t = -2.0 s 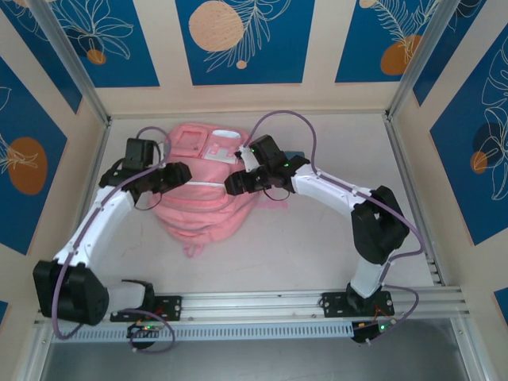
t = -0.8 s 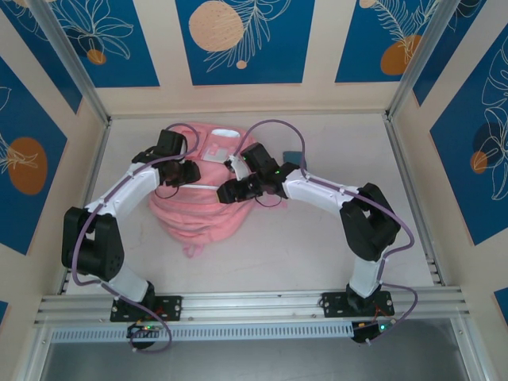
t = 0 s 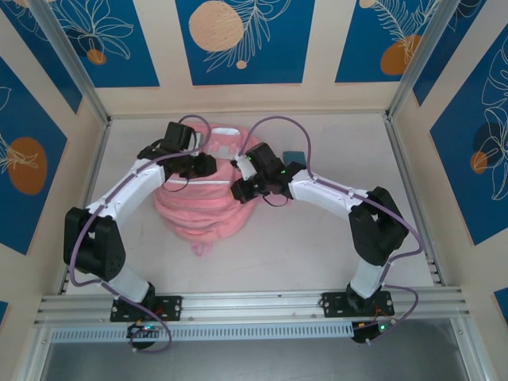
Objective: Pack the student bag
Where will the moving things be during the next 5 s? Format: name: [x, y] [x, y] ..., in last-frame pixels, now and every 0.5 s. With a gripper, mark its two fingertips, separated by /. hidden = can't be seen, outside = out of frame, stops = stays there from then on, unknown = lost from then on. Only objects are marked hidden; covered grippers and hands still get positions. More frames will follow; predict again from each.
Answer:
pink backpack: [208, 182] [214, 179] [215, 179] [214, 179] [214, 179] [214, 179] [214, 179] [214, 179] [214, 179] [216, 179] [220, 179]
robot's left gripper: [206, 171]/[214, 169] [229, 165]/[231, 165] [231, 166]/[231, 165] [222, 157]/[233, 154] [217, 189]/[232, 187] [231, 201]/[239, 200] [233, 199]/[239, 199] [236, 199]/[236, 199] [226, 197]/[226, 197] [197, 205]/[197, 205] [204, 205]/[204, 205]
robot's right gripper: [234, 192]/[234, 192] [247, 187]/[247, 186] [232, 206]/[232, 206] [245, 198]/[259, 194] [258, 184]/[276, 189] [268, 181]/[285, 190] [262, 187]/[279, 196] [249, 197]/[261, 204] [251, 199]/[252, 199] [259, 198]/[259, 198] [263, 181]/[276, 188]

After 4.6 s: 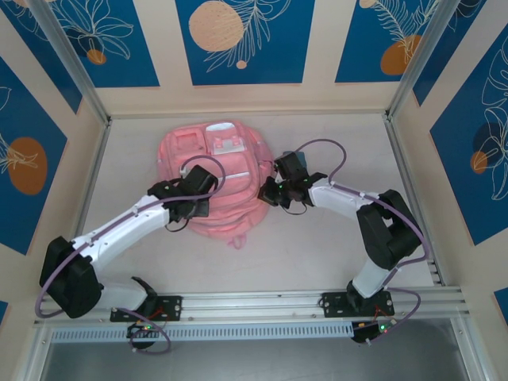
teal wallet: [294, 164] [294, 164] [294, 164] [294, 164] [294, 164] [294, 164] [294, 164] [295, 163] [297, 174] [300, 194] [304, 213]
robot's left gripper: [193, 204]/[193, 204] [211, 205]/[211, 205] [220, 206]/[220, 206] [217, 206]/[217, 206] [217, 205]/[217, 205] [200, 202]/[200, 202] [179, 191]/[197, 195] [195, 178]/[214, 183] [184, 175]/[209, 177] [174, 180]/[203, 181] [172, 184]/[203, 186]
robot's right gripper: [261, 196]/[261, 197] [265, 178]/[277, 186] [253, 186]/[262, 197] [250, 188]/[256, 195] [243, 182]/[253, 194] [245, 184]/[249, 188] [246, 177]/[261, 186] [293, 170]/[312, 178] [284, 159]/[300, 161] [287, 168]/[303, 170] [294, 208]/[310, 212]

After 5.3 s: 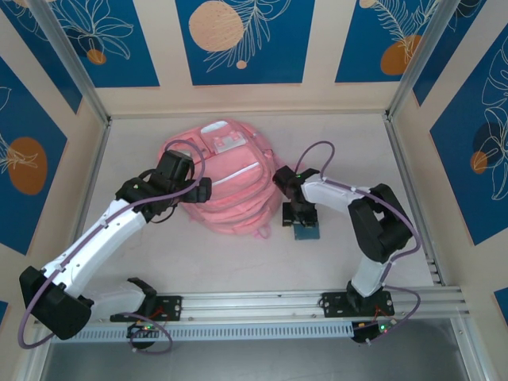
teal wallet: [306, 225] [306, 225] [307, 215] [309, 206] [307, 202] [287, 184] [260, 172] [247, 169] [242, 171] hidden hidden
robot's left gripper: [172, 184]/[204, 186] [174, 184]/[205, 186] [211, 182]/[234, 192] [236, 183]/[246, 193] [238, 180]/[241, 183] [242, 173]/[242, 174] [252, 159]/[252, 159] [252, 159]/[252, 159] [248, 156]/[248, 156] [226, 157]/[245, 162] [207, 197]/[221, 202]
robot's right gripper: [291, 224]/[306, 225] [297, 227]/[302, 226] [303, 211]/[305, 211] [310, 203]/[311, 204] [308, 203]/[309, 203] [290, 187]/[291, 187] [265, 173]/[265, 173] [249, 169]/[250, 170] [244, 169]/[249, 177] [277, 188]/[288, 199] [272, 182]/[288, 192]

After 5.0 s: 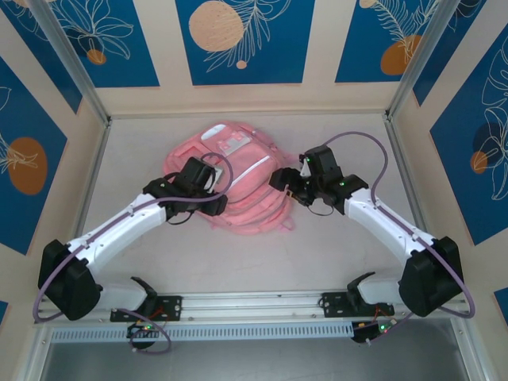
pink backpack: [229, 177] [229, 177] [229, 177] [228, 177] [226, 178] [222, 179] [219, 179] stops
robot's left gripper: [207, 197]/[221, 202] [214, 202]/[222, 206] [215, 204]/[223, 209] [219, 208]/[219, 208] [217, 209]/[217, 209] [220, 214]/[220, 214] [219, 214]/[230, 217] [192, 197]/[208, 194] [193, 196]/[208, 189] [201, 196]/[210, 190] [204, 197]/[207, 195]
robot's right gripper: [271, 183]/[288, 192] [260, 188]/[277, 196] [256, 189]/[272, 197] [247, 190]/[258, 195] [239, 197]/[244, 199] [235, 200]/[238, 202] [235, 195]/[241, 199] [235, 205]/[248, 205] [223, 215]/[234, 211] [226, 216]/[228, 216] [239, 215]/[240, 215]

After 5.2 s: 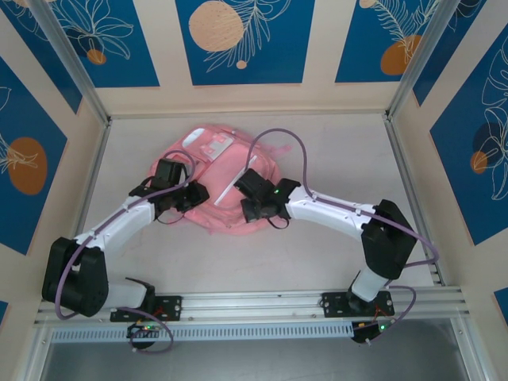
pink backpack: [217, 179] [213, 180] [209, 180] [205, 180] [205, 180] [205, 179] [205, 179] [205, 179] [206, 179] [210, 179] [213, 181]
robot's left gripper: [203, 198]/[206, 196] [193, 197]/[203, 190] [193, 204]/[203, 193] [179, 208]/[188, 198] [182, 202]/[182, 202] [180, 200]/[180, 200] [181, 199]/[181, 199] [181, 199]/[181, 199] [181, 200]/[181, 200] [180, 199]/[180, 199] [164, 196]/[178, 186]
robot's right gripper: [254, 208]/[255, 207] [245, 201]/[245, 201] [215, 205]/[215, 205] [213, 205]/[214, 205] [226, 199]/[227, 199] [229, 198]/[241, 192] [212, 206]/[225, 198] [213, 207]/[218, 204] [224, 203]/[225, 203] [244, 202]/[244, 202] [216, 215]/[216, 215]

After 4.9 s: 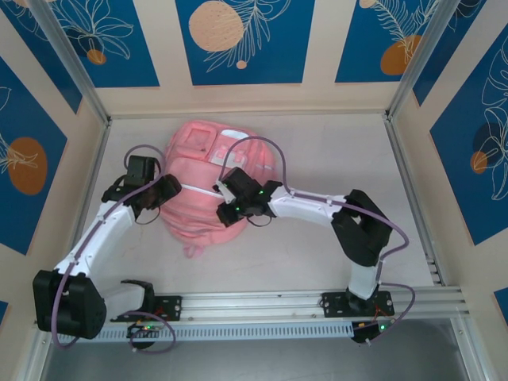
pink backpack: [214, 181] [211, 179] [211, 179] [213, 178] [215, 177] [241, 163] [247, 159] stops
robot's left gripper: [162, 195]/[175, 187] [174, 197]/[186, 185] [177, 200]/[188, 187] [185, 193]/[185, 192] [188, 190]/[189, 190] [219, 177]/[221, 175] [196, 170]/[214, 161] [132, 186]/[160, 174] [130, 200]/[160, 195] [146, 187]/[174, 187] [150, 184]/[177, 184]
robot's right gripper: [221, 216]/[222, 216] [205, 210]/[206, 210] [204, 207]/[204, 207] [220, 203]/[221, 203] [232, 191]/[233, 190] [259, 180]/[259, 180] [276, 162]/[306, 161] [346, 160]/[377, 170] [338, 183]/[366, 189] [326, 177]/[353, 177] [322, 179]/[349, 179]

